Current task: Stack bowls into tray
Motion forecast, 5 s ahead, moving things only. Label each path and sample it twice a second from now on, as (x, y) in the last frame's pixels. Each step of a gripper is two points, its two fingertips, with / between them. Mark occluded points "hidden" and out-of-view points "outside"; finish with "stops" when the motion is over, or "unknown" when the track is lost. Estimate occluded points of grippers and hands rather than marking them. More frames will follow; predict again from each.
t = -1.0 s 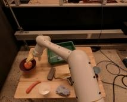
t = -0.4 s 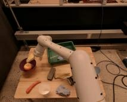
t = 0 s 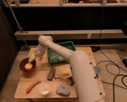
purple bowl: (28, 65) (28, 65) (28, 65) (28, 65) (27, 65) (27, 65) (27, 65) (27, 65) (28, 65) (29, 64) (32, 60)
orange round fruit: (29, 66) (28, 67) (28, 67) (28, 67) (28, 67) (28, 67) (28, 67) (28, 67) (29, 67) (31, 65) (34, 61)
robot's right gripper: (39, 60)/(28, 62) (38, 61)/(31, 62) (40, 61)/(31, 63) (40, 62)/(30, 64) (40, 62)/(31, 64) (40, 62)/(31, 63) (40, 62)/(31, 64) (40, 63)/(31, 64) (37, 64)/(34, 65) (36, 64)/(36, 64) (38, 56)/(37, 56)

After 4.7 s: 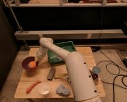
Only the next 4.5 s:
purple bowl: (30, 64) (34, 58) (38, 51) (42, 48) (46, 46) (49, 46) (52, 47) (54, 48) (54, 49) (54, 50)
orange round fruit: (32, 65) (36, 59) (39, 53) (42, 50) (45, 48) (48, 48) (51, 48) (52, 49) (53, 50) (53, 50)
robot's right gripper: (37, 63)/(36, 63) (41, 52)/(40, 52) (46, 49)/(45, 49) (47, 48)/(47, 48) (52, 47)/(52, 47) (56, 47)/(56, 47) (58, 48)/(58, 48) (60, 51)/(57, 49) (63, 52)/(54, 48) (63, 52)/(54, 48)

